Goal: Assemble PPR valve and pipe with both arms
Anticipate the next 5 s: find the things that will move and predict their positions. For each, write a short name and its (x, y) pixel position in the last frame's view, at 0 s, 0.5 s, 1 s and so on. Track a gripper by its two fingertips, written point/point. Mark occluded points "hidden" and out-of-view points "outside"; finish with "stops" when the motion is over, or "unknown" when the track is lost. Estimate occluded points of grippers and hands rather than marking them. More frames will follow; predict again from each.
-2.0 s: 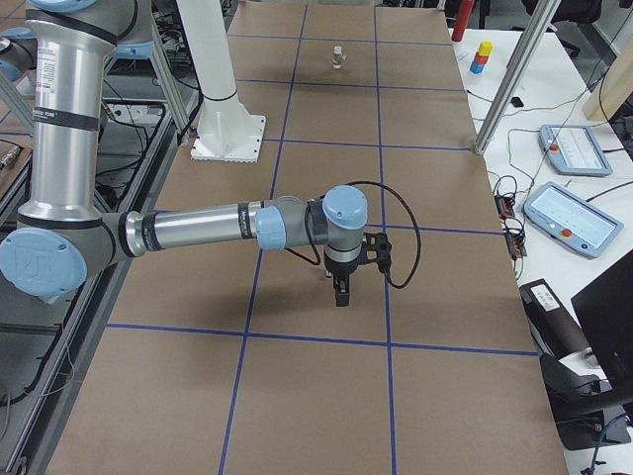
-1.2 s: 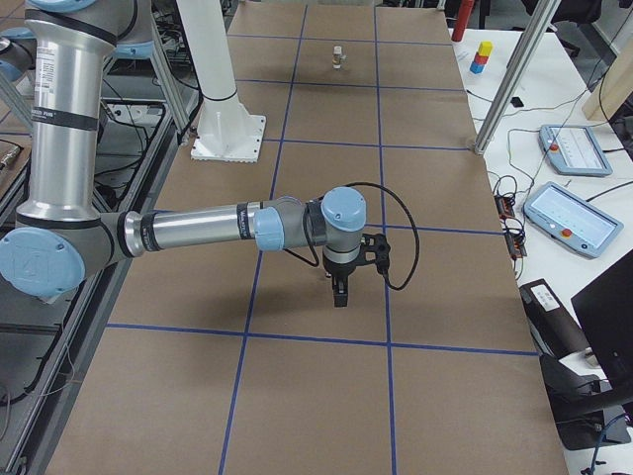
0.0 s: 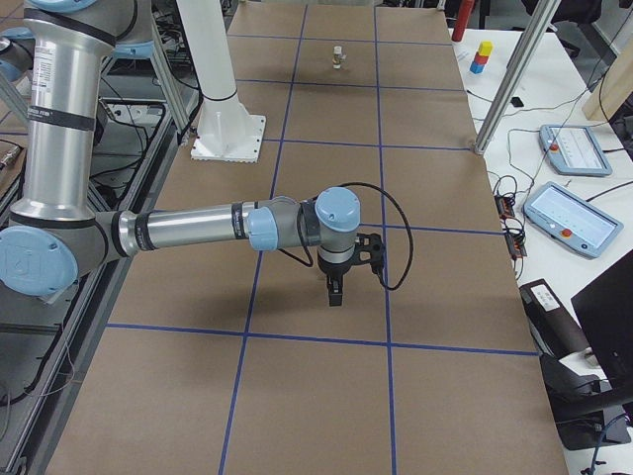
robot's left gripper: outside/(342, 0) outside/(344, 1) (346, 3)/(344, 8) (344, 23)/(342, 30) (340, 40)/(339, 48) (339, 47)/(337, 55) (337, 50)/(336, 58) (336, 51)/(335, 58) (336, 53)/(335, 57) (338, 49)/(337, 53) (348, 53)/(347, 57)

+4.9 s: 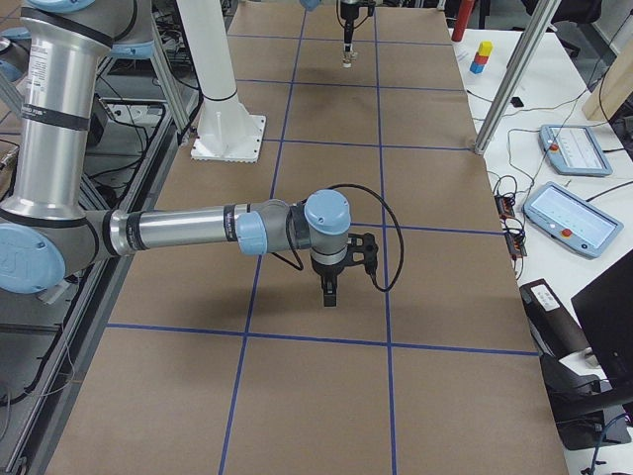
white and brass PPR valve: (348, 56) (354, 89) (357, 114) (358, 124) (359, 134) stops
robot's left gripper: (346, 50)/(345, 54) (351, 80)/(350, 85) (360, 112)/(360, 117) (362, 125)/(362, 131) (360, 127)/(359, 133) (359, 128)/(358, 134) (358, 128)/(357, 134) (358, 128)/(357, 134) (357, 128)/(357, 135) (358, 124)/(357, 135) (353, 96)/(352, 108)

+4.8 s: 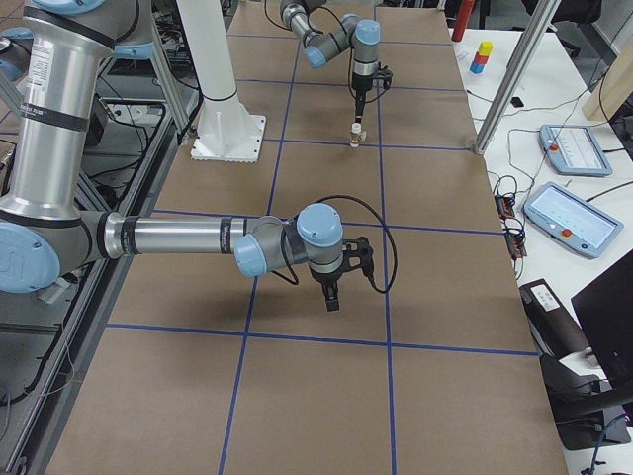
small metal pipe fitting: hidden hidden (328, 274) (328, 274) (328, 274) (328, 274) (328, 274) (328, 274) (344, 238) (361, 199) (362, 159)
robot's left gripper: (357, 113)/(356, 125) (348, 81)/(347, 92) (346, 68)/(343, 79) (346, 68)/(343, 78) (346, 67)/(343, 78) (346, 67)/(343, 78) (346, 67)/(343, 78) (346, 67)/(343, 78) (347, 67)/(344, 77) (349, 61)/(345, 72) (351, 53)/(347, 63)
robot's right gripper: (328, 272)/(333, 304) (336, 255)/(338, 284) (333, 248)/(334, 275) (330, 251)/(331, 276) (332, 253)/(333, 275) (331, 256)/(332, 274) (331, 258)/(331, 274) (330, 259)/(331, 273) (333, 253)/(333, 261) (362, 198)/(362, 205) (368, 140)/(366, 145)

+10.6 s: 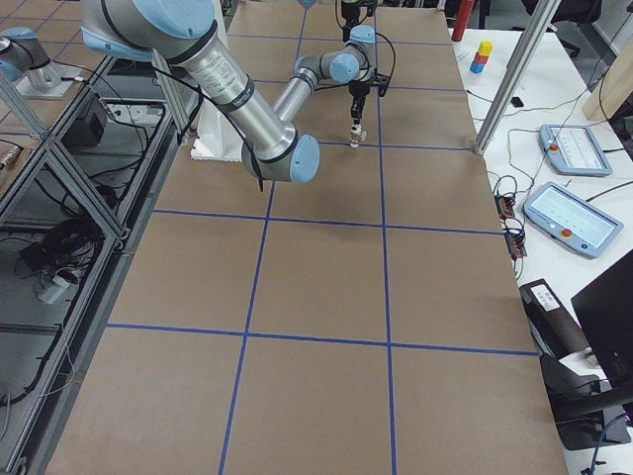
robot's left gripper: (352, 42)/(346, 53) (351, 41)/(345, 51) (350, 40)/(344, 50) (349, 40)/(343, 50) (349, 37)/(343, 47) (350, 17)/(343, 26) outside/(342, 8) outside/(342, 0) outside stops
robot's right gripper: (358, 121)/(356, 125) (358, 121)/(356, 126) (359, 117)/(356, 126) (362, 109)/(357, 121) (358, 128)/(353, 146) (357, 175)/(356, 196) (363, 236)/(367, 263) (354, 265)/(357, 297) (350, 269)/(354, 301) stops

